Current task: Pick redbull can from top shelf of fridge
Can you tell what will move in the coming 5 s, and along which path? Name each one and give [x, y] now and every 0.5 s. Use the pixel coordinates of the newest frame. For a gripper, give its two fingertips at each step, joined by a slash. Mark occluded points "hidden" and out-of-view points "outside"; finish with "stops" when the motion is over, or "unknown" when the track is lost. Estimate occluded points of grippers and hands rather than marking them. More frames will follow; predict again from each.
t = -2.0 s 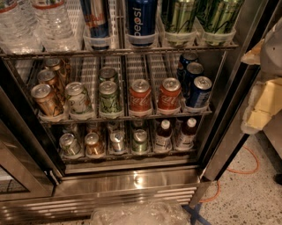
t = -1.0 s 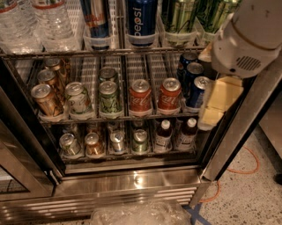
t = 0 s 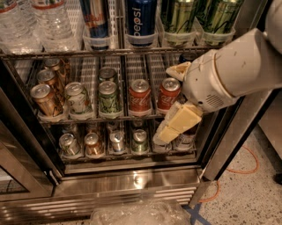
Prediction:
robot gripper: [156, 142]/[167, 71] [141, 139]/[158, 66] [126, 130]/[147, 58] [115, 126]/[143, 55] [104, 128]/[142, 59] [101, 114]/[157, 57] [122, 92]/[186, 54] [119, 90]/[185, 54] [110, 86]/[177, 49] [99, 80]/[169, 44] [86, 69]/[159, 37]

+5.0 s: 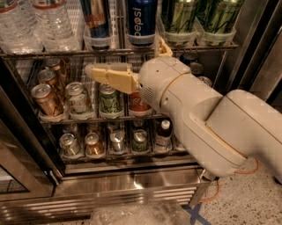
tall blue Pepsi can: [141, 20] [141, 20] [141, 20] [141, 20] [141, 20] [142, 20] [142, 20] [142, 18] [142, 15] stops
robot gripper: [86, 69]/[159, 37] [76, 65]/[151, 31] [74, 68]/[147, 29] [79, 64]/[142, 30] [93, 51]/[125, 33] [91, 51]/[127, 31] [89, 50]/[129, 29] [88, 43]/[129, 23] [89, 35]/[126, 17] [88, 34]/[126, 16] [83, 33]/[123, 13]

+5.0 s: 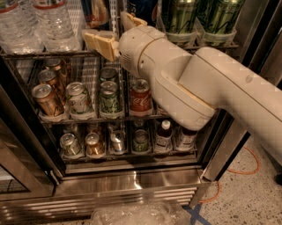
Red Bull can: [96, 21] [96, 21] [96, 21] [96, 21] [96, 21] [96, 21] [96, 21] [97, 20] [98, 19] [96, 14] [96, 8]
robot gripper: [83, 33]/[123, 13] [75, 31]/[117, 9] [70, 27]/[112, 5] [69, 27]/[112, 6] [69, 26]/[112, 6] [71, 24]/[110, 6] [76, 21]/[105, 6] [81, 18]/[108, 6] [83, 16]/[109, 7] [80, 12]/[108, 3] [78, 6]/[109, 0]

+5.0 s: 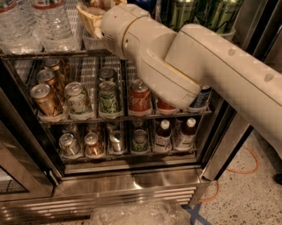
Red Bull can: [96, 8] [96, 6] [97, 7] [99, 8] [100, 10] [96, 16] [98, 22] [103, 30] [115, 41] [132, 59] [144, 71]
robot gripper: [78, 6]/[109, 0] [76, 4]/[110, 0] [77, 4]/[111, 0] [79, 6]/[112, 0] [78, 7]/[112, 0] [72, 16]/[109, 3] [71, 28]/[112, 11] [75, 39]/[117, 21] [89, 54]/[130, 37] [107, 72]/[146, 56] [120, 83]/[157, 69]

